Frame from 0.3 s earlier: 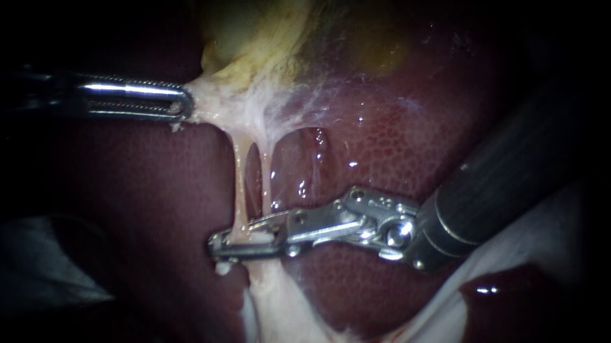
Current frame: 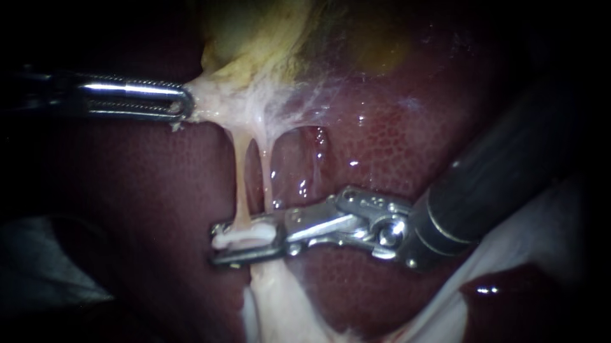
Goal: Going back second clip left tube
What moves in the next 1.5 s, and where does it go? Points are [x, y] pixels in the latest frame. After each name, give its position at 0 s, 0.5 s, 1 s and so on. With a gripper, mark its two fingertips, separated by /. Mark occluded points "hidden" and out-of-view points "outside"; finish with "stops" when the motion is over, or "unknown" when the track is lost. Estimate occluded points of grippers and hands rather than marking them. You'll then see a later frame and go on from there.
white surgical clip: [243, 235] [250, 224] stops
right gripper: [214, 230]/[212, 258] [240, 179]/[230, 227] [297, 174]/[293, 229] [355, 170]/[355, 231]

